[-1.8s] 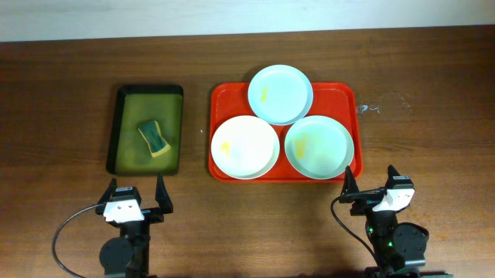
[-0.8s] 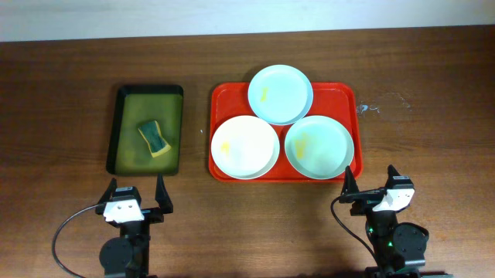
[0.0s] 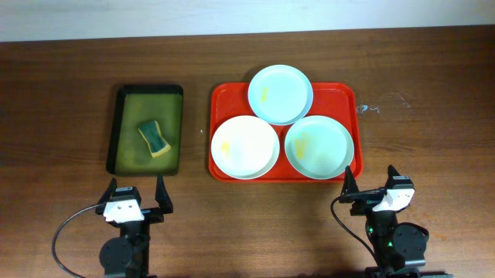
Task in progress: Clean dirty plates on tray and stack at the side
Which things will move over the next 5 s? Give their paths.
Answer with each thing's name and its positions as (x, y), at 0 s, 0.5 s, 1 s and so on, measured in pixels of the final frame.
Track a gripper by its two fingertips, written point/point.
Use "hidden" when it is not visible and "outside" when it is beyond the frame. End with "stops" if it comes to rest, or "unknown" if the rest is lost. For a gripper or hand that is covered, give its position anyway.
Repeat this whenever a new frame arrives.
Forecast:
robot's left gripper: (116, 179)/(158, 174) (116, 179)/(158, 174) (116, 179)/(158, 174) (116, 179)/(158, 174) (116, 179)/(158, 174) (116, 179)/(158, 174) (116, 179)/(158, 174) (169, 174)/(208, 206) (155, 143)/(198, 175) (137, 97)/(174, 97) (126, 130)/(159, 116)

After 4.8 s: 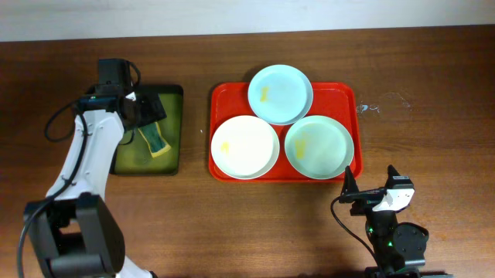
green and yellow sponge: (154, 138) (154, 138) (154, 139) (150, 135) (145, 131) (178, 136) (210, 142) (243, 147) stops
robot's left gripper: (122, 123)/(157, 110) (141, 137)/(159, 129) (135, 151)/(167, 138) (136, 146)/(166, 133) (141, 123)/(141, 123) (145, 135)/(145, 135) (221, 129)/(221, 129) (239, 142)/(244, 141) (164, 145)/(203, 133) (157, 154)/(197, 142) (161, 158)/(201, 146)
robot's right gripper: (350, 168)/(389, 167) (350, 168)/(389, 167) (350, 168)/(389, 167) (350, 168)/(389, 167) (350, 168)/(389, 167) (350, 168)/(389, 167) (350, 168)/(390, 167) (350, 168)/(390, 167) (350, 168)/(389, 167) (374, 208)/(393, 167) (332, 101)/(366, 95)

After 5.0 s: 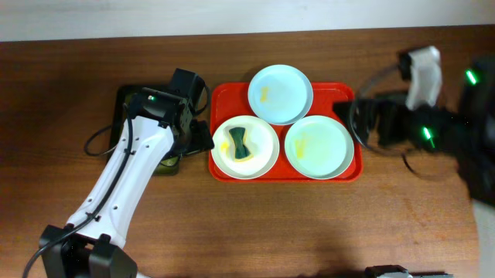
green and yellow sponge: (241, 144) (241, 144) (241, 144) (240, 145) (238, 146) (234, 145) (215, 144) (176, 144) (136, 143) (139, 146) (140, 146)
white plate: (245, 147) (245, 147) (245, 147) (245, 147) (245, 147) (245, 147) (247, 139) (252, 118) (258, 98) (326, 93) (392, 97)
robot's left gripper: (161, 158)/(201, 146) (171, 158)/(206, 146) (175, 156)/(206, 146) (226, 141)/(245, 135) (230, 146)/(230, 146) (241, 132)/(241, 132) (215, 138)/(215, 138) (133, 132)/(133, 132) (131, 136)/(131, 136) (133, 139)/(133, 139) (134, 139)/(134, 139)
robot's right gripper: (332, 101)/(366, 95) (277, 130)/(291, 128) (272, 144)/(283, 141) (277, 145)/(279, 145) (277, 147)/(279, 146) (276, 147)/(279, 147) (279, 147)/(279, 147) (292, 97)/(293, 97) (267, 82)/(267, 82) (383, 80)/(383, 80) (414, 108)/(434, 120)

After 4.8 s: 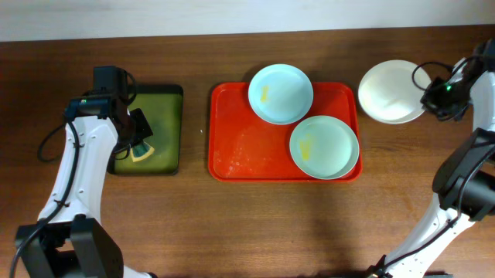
green and yellow sponge: (140, 146) (141, 145) (141, 145) (141, 145) (141, 145) (155, 137) (169, 114) (205, 128) (229, 138) (209, 137) (166, 140)
white plate: (394, 92) (388, 105) stops
light blue plate: (280, 94) (280, 94) (280, 94) (276, 97) (254, 114) (247, 136) (251, 130) (249, 131) (248, 132) (264, 116) (282, 93)
robot's left gripper: (134, 139)/(134, 139) (135, 139)/(135, 139) (136, 139)/(136, 139) (136, 139)/(136, 139) (136, 138)/(136, 138) (153, 133)/(153, 133) (168, 107)/(168, 107) (239, 121)/(239, 121) (229, 120)/(229, 120) (211, 120)/(211, 120) (146, 138)/(146, 138)
robot's right gripper: (425, 106)/(426, 107) (383, 41)/(415, 58) (299, 84)/(330, 85) (303, 99)/(313, 99) (286, 113)/(286, 113) (279, 137)/(279, 137) (284, 125)/(284, 125) (280, 129)/(280, 129) (277, 131)/(277, 131) (288, 122)/(289, 122) (268, 65)/(268, 65)

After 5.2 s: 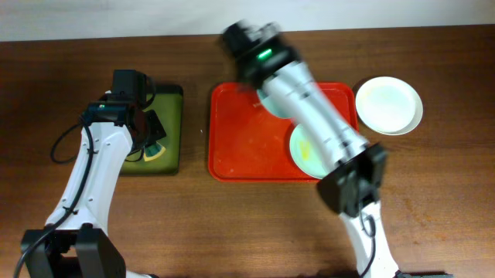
green and yellow sponge: (152, 144) (152, 143) (155, 142) (155, 138) (157, 125) (180, 131) (237, 132) (266, 142) (249, 134) (185, 138) (154, 141)
light blue plate: (282, 88) (403, 102) (389, 104) stops
light green plate: (324, 147) (324, 147) (324, 147) (310, 147) (309, 147) (296, 146) (279, 145) (278, 145) (274, 145) (272, 145) (270, 128)
robot's left gripper: (146, 138)/(146, 138) (146, 136)/(146, 136) (150, 136)/(150, 136) (150, 135)/(150, 135) (153, 113)/(153, 113) (142, 107)/(142, 107) (255, 126)/(255, 126) (250, 141)/(250, 141) (249, 145)/(249, 145) (156, 125)/(156, 125) (114, 111)/(146, 87)
robot's right gripper: (302, 66)/(302, 66) (428, 110)/(437, 118) (351, 126)/(374, 128) (330, 146)/(349, 146) (333, 147)/(339, 147) (325, 143)/(330, 144) (310, 143)/(310, 143) (308, 143)/(308, 143) (306, 144)/(306, 144) (304, 145)/(305, 145) (314, 99)/(314, 99)

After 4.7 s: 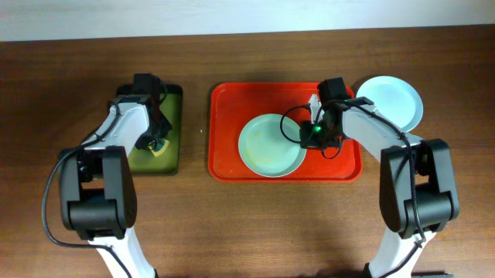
light green plate: (272, 145) (268, 116) (276, 93) (331, 97) (386, 100) (393, 102) stops
robot's left gripper: (148, 140)/(155, 136) (114, 111)/(147, 87) stops
robot's right gripper: (304, 145)/(305, 145) (290, 82)/(290, 82) (313, 75)/(313, 75) (429, 98)/(441, 107) (401, 91)/(401, 91) (366, 112)/(366, 112) (366, 107)/(406, 108) (331, 199)/(370, 176) (343, 170)/(383, 162) (351, 168)/(391, 166) (351, 169)/(393, 165)

